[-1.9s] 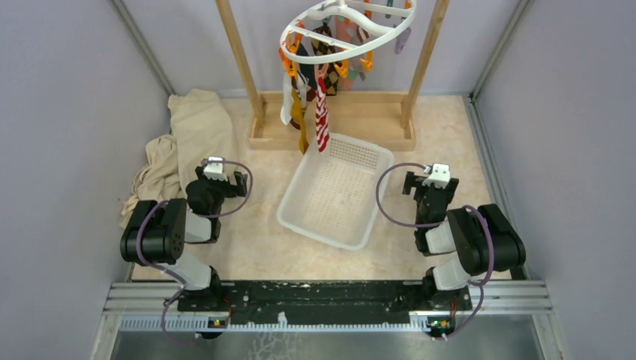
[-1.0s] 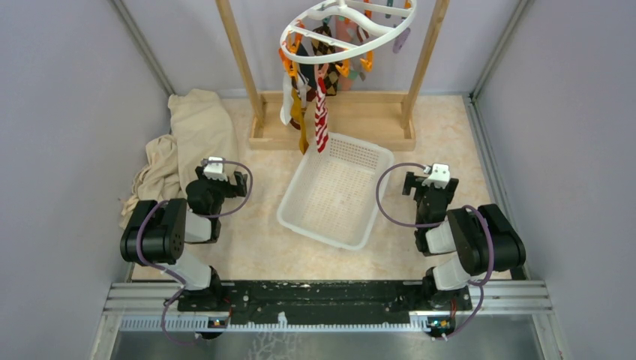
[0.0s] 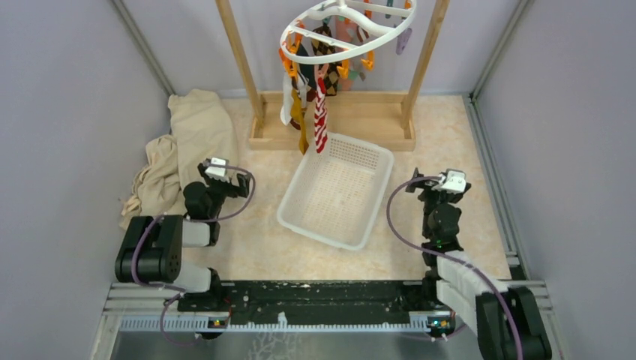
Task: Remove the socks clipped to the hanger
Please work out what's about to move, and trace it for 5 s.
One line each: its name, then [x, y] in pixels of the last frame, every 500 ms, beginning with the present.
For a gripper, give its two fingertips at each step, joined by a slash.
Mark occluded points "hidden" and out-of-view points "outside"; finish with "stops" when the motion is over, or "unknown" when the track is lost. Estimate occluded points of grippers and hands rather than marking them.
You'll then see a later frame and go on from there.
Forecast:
white plastic basket: [335, 191] [335, 191] [335, 191] [334, 191] [328, 195] [327, 211] [332, 207] [315, 206] [298, 205] [280, 206] [280, 206]
robot's left gripper: [226, 166]/[251, 173] [246, 151]/[272, 163] [256, 154]/[276, 156] [262, 182]/[280, 178] [264, 187]/[283, 183] [264, 185]/[283, 182] [264, 185]/[283, 181] [264, 184]/[283, 180] [255, 183]/[276, 178] [246, 179]/[269, 173] [247, 180]/[269, 174]
robot's right gripper: [417, 168]/[448, 173] [392, 156]/[419, 159] [373, 186]/[397, 192] [369, 195]/[390, 199] [361, 201]/[371, 201] [361, 204]/[364, 204] [386, 201]/[390, 201] [384, 200]/[388, 200] [353, 210]/[357, 210] [315, 203]/[324, 203] [333, 180]/[350, 177]

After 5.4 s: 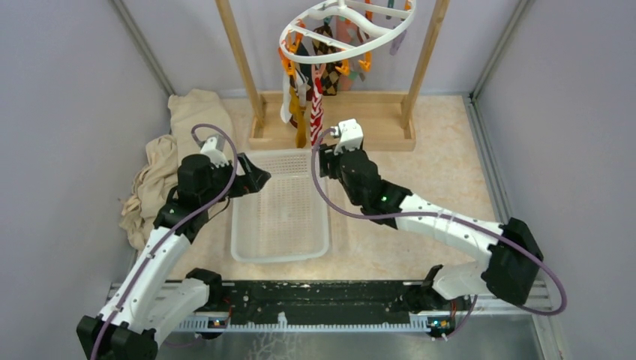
white plastic basket: [280, 206] [280, 206] [280, 206] [280, 206] [280, 206] [280, 206] [280, 206] [280, 206] [302, 206] [343, 200] [362, 199]
red and white striped sock: [317, 115] [320, 112] [327, 110] [329, 111] [328, 114] [322, 110] [320, 100] [315, 114] [318, 109] [314, 117] [319, 117]
robot's left gripper: [247, 178]/[269, 174] [249, 181]/[270, 176] [250, 179]/[271, 174] [256, 181]/[276, 178] [258, 170]/[277, 168] [264, 163]/[282, 162] [260, 173]/[279, 171] [251, 177]/[273, 174] [249, 177]/[271, 175] [253, 180]/[275, 177] [266, 192]/[287, 189]
robot's right gripper: [320, 152]/[340, 146] [308, 134]/[330, 129] [322, 124]/[323, 124] [345, 123]/[345, 123] [348, 134]/[349, 133] [324, 138]/[325, 138] [304, 163]/[332, 151] [312, 206]/[334, 200] [329, 204]/[332, 203] [388, 192]/[391, 192] [391, 197]/[414, 195]

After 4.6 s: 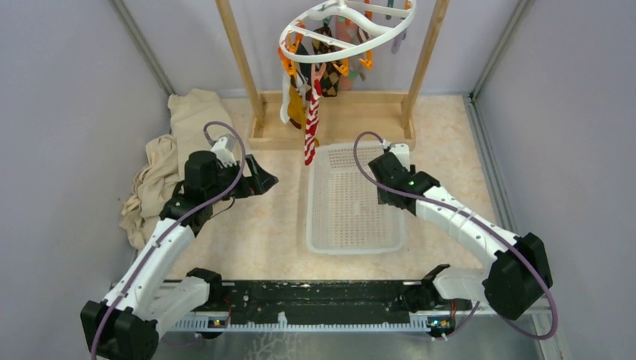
white plastic basket: [356, 198] [364, 200] [367, 200] [383, 201] [400, 202] [411, 205] stops
red and white striped sock: [312, 122] [322, 115] stops
robot's left gripper: [256, 182]/[277, 179] [274, 193]/[294, 191] [306, 201]/[310, 200] [330, 193]/[335, 193] [345, 198]/[352, 199] [325, 185]/[350, 187] [297, 165]/[324, 171] [307, 146]/[334, 155] [299, 127]/[326, 133] [310, 129]/[332, 134] [323, 135]/[323, 135]
robot's right gripper: [388, 195]/[405, 194] [390, 189]/[413, 188] [386, 180]/[407, 180] [383, 182]/[404, 182] [386, 182]/[410, 182] [388, 182]/[415, 182] [381, 181]/[414, 182] [376, 181]/[407, 181] [375, 182]/[405, 183] stops

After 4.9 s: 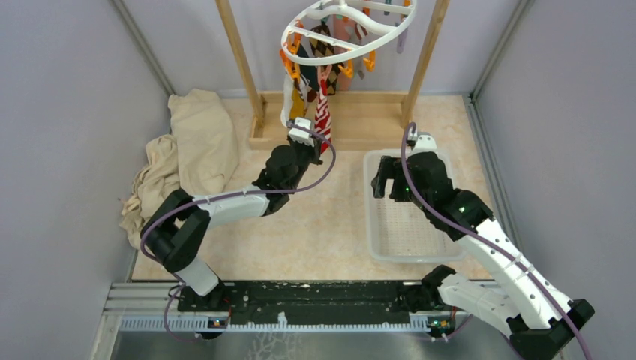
red and white striped sock: [323, 116] [328, 113] [327, 113] [324, 116] [322, 117] [318, 119] [317, 119] [316, 119] [317, 120] [317, 126] [317, 136]
robot's left gripper: [323, 134]/[323, 134] [320, 128]/[320, 128] [311, 126]/[311, 126] [308, 126]/[308, 126] [302, 124]/[302, 124] [300, 127]/[300, 127] [300, 128]/[300, 128] [301, 129]/[301, 129] [300, 130]/[300, 130] [298, 130]/[298, 130] [297, 133]/[297, 133]
robot's right gripper: [374, 181]/[402, 182] [372, 141]/[398, 140] [354, 102]/[380, 97] [321, 80]/[344, 77] [314, 76]/[338, 74] [316, 70]/[338, 69] [316, 68]/[337, 68] [318, 64]/[336, 64] [323, 65]/[324, 65] [322, 64]/[325, 64] [319, 74]/[335, 73]

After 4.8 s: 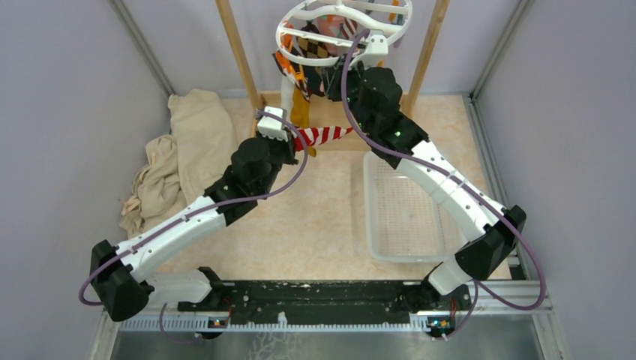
red and white striped sock: [318, 136] [316, 137] [327, 141] [363, 156] [393, 180] [394, 200] stops
robot's left gripper: [296, 132]/[296, 132] [297, 137]/[297, 137] [312, 134]/[312, 134] [361, 155]/[361, 155] [395, 177]/[395, 177] [391, 183]/[405, 193] [343, 168]/[367, 185] [265, 185]/[292, 186] [260, 190]/[287, 190] stops
robot's right gripper: [323, 68]/[327, 68] [320, 95]/[348, 94] [363, 113]/[397, 117] [394, 112]/[431, 121] [405, 121]/[442, 131] [404, 130]/[440, 139] [388, 141]/[423, 146] [344, 144]/[375, 142] [308, 142]/[332, 137] [287, 133]/[309, 128] [287, 127]/[296, 125]

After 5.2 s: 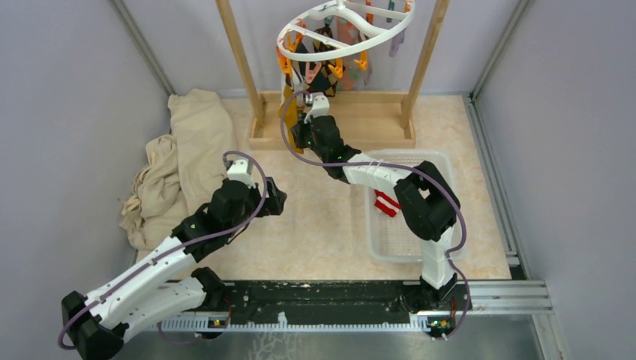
mustard yellow sock: [293, 118] [306, 122] [322, 129] [351, 124] [353, 129] [344, 136] [343, 137] [342, 138] [344, 138] [346, 136] [333, 132]
robot's left gripper: [258, 194]/[284, 194] [262, 194]/[288, 194] [281, 187]/[304, 190] [300, 184]/[322, 190] [304, 180]/[326, 188] [307, 175]/[328, 187] [323, 167]/[336, 180] [331, 162]/[339, 175] [340, 165]/[340, 166] [349, 159]/[349, 159] [343, 162]/[343, 162]
robot's right gripper: [290, 129]/[291, 129] [301, 131]/[302, 131] [323, 142]/[323, 142] [358, 137]/[358, 137] [357, 140]/[357, 140] [344, 144]/[344, 144] [342, 148]/[342, 148] [341, 150]/[341, 150] [340, 150]/[341, 150] [346, 155]/[348, 155] [356, 163]/[365, 163]

